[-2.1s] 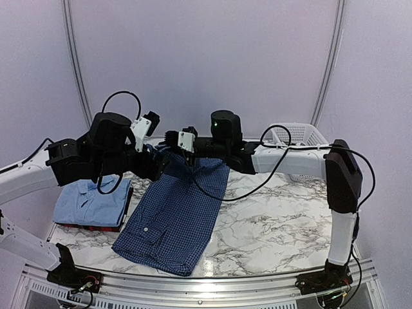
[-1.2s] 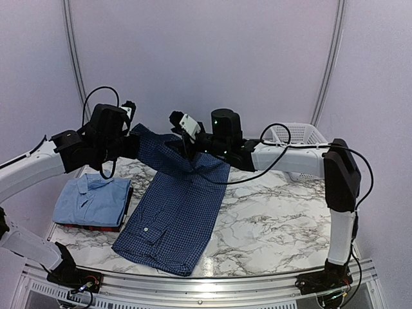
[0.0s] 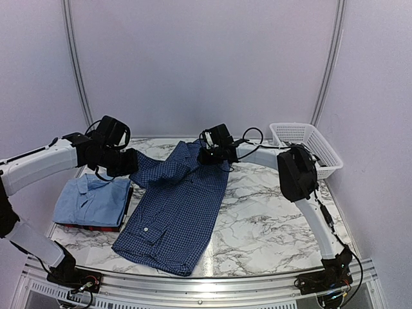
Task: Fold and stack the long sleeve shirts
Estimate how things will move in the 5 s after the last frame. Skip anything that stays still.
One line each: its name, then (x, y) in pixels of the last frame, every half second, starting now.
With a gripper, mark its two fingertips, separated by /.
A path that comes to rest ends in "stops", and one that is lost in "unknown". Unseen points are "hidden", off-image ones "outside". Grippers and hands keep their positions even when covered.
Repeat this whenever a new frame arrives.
robot's left gripper: (137, 168)/(137, 168) (134, 145)/(134, 145) (150, 127)/(150, 127) (155, 121)/(155, 121) (157, 121)/(157, 121) (166, 123)/(166, 123) (167, 130)/(167, 130) (184, 169)/(184, 169) (184, 213)/(184, 213) (180, 222)/(181, 222) (175, 228)/(182, 235)
robot's right gripper: (198, 160)/(203, 160) (198, 162)/(202, 162) (206, 161)/(209, 161) (208, 161)/(210, 161) (201, 172)/(203, 172) (197, 162)/(199, 163) (200, 165)/(202, 166) (216, 147)/(218, 148) (222, 155)/(225, 156) (224, 162)/(227, 162) (225, 163)/(228, 163)

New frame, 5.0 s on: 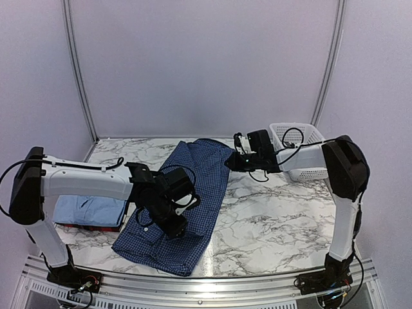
dark blue checked shirt: (180, 209) (180, 209) (180, 209) (180, 209) (184, 207) (188, 204) (191, 203) (193, 201) (198, 198) (203, 198) (203, 198)
robot's left gripper: (175, 229)/(183, 236) (179, 232)/(188, 239) (188, 260)/(191, 261) (190, 269)/(193, 270) (207, 256)/(211, 258) (178, 204)/(183, 203) (158, 206)/(163, 205) (141, 218)/(148, 217) (153, 237)/(159, 237) (156, 235)/(162, 234) (154, 222)/(162, 220)
robot's right gripper: (225, 163)/(228, 164) (225, 168)/(229, 169) (212, 181)/(217, 181) (206, 189)/(211, 189) (219, 185)/(224, 186) (227, 171)/(232, 172) (218, 171)/(224, 171) (188, 174)/(192, 175) (192, 174)/(197, 174) (221, 165)/(233, 163) (238, 182)/(259, 182)

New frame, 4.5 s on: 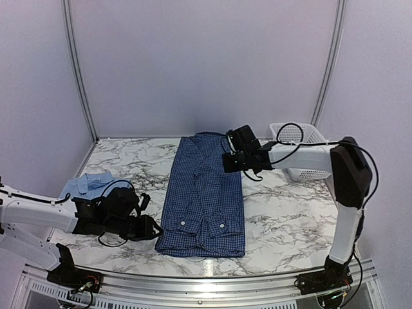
dark blue checked shirt: (203, 198) (203, 198) (203, 198) (203, 198) (203, 198) (203, 198) (203, 198) (203, 198) (204, 198) (204, 198) (205, 180)
robot's left gripper: (156, 234)/(163, 233) (154, 221)/(162, 219) (158, 230)/(166, 228) (164, 231)/(171, 228) (164, 230)/(169, 227) (167, 230)/(170, 229) (169, 231)/(169, 231) (169, 231)/(169, 231) (169, 232)/(169, 232) (171, 227)/(171, 227) (180, 190)/(180, 190)
robot's right gripper: (223, 164)/(235, 162) (239, 183)/(259, 184) (245, 221)/(259, 225) (241, 232)/(251, 237) (237, 231)/(245, 237) (237, 232)/(242, 238) (236, 232)/(239, 237) (237, 230)/(241, 236) (238, 230)/(242, 235) (237, 232)/(237, 233) (231, 196)/(231, 196)

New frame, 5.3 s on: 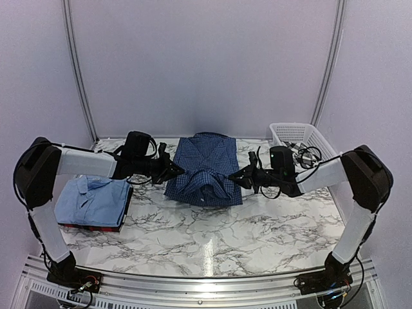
dark blue checked shirt: (205, 171) (205, 170) (205, 169) (207, 168) (209, 168) (210, 168) (210, 172) (210, 179) stops
robot's left gripper: (183, 172)/(183, 172) (179, 167)/(179, 167) (177, 166)/(177, 166) (165, 164)/(173, 154) (176, 174)/(181, 169) (177, 186)/(183, 182) (172, 196)/(176, 193) (166, 220)/(171, 217) (181, 199)/(188, 196) (181, 204)/(190, 201) (186, 189)/(186, 189)
robot's right gripper: (229, 177)/(230, 177) (230, 174)/(230, 174) (233, 171)/(233, 171) (234, 159)/(239, 166) (233, 165)/(241, 172) (225, 168)/(233, 175) (226, 179)/(234, 186) (232, 194)/(240, 202) (236, 197)/(244, 201) (233, 199)/(239, 201) (234, 187)/(234, 187)

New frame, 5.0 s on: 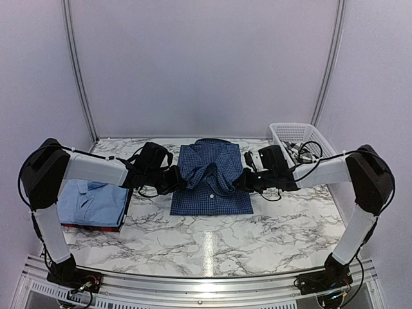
robot's left gripper: (186, 184)/(186, 184) (180, 166)/(187, 161) (175, 158)/(182, 154) (194, 172)/(197, 171) (206, 178)/(209, 177) (211, 181)/(214, 179) (201, 174)/(204, 172) (200, 176)/(203, 174) (201, 181)/(204, 180) (204, 189)/(207, 188) (207, 183)/(210, 182)
robot's right gripper: (234, 183)/(234, 183) (236, 167)/(242, 171) (238, 160)/(246, 162) (225, 183)/(228, 183) (226, 166)/(235, 167) (229, 168)/(237, 169) (215, 181)/(216, 181) (208, 174)/(211, 176) (210, 165)/(213, 168) (212, 159)/(217, 163) (221, 154)/(224, 156)

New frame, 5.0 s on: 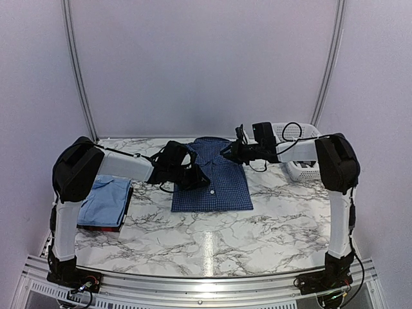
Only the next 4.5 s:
robot's left gripper: (207, 184)/(209, 182) (208, 182)/(211, 180) (209, 184)/(212, 182) (209, 187)/(212, 185) (193, 171)/(198, 168) (182, 187)/(187, 184) (177, 193)/(181, 190) (176, 195)/(180, 192) (175, 198)/(180, 194) (172, 203)/(178, 199)
robot's right gripper: (221, 153)/(224, 156) (211, 170)/(212, 171) (206, 171)/(211, 175) (217, 157)/(221, 160) (203, 160)/(206, 161) (205, 171)/(208, 172) (208, 162)/(212, 165) (230, 168)/(233, 171) (228, 159)/(232, 161) (207, 180)/(211, 182)

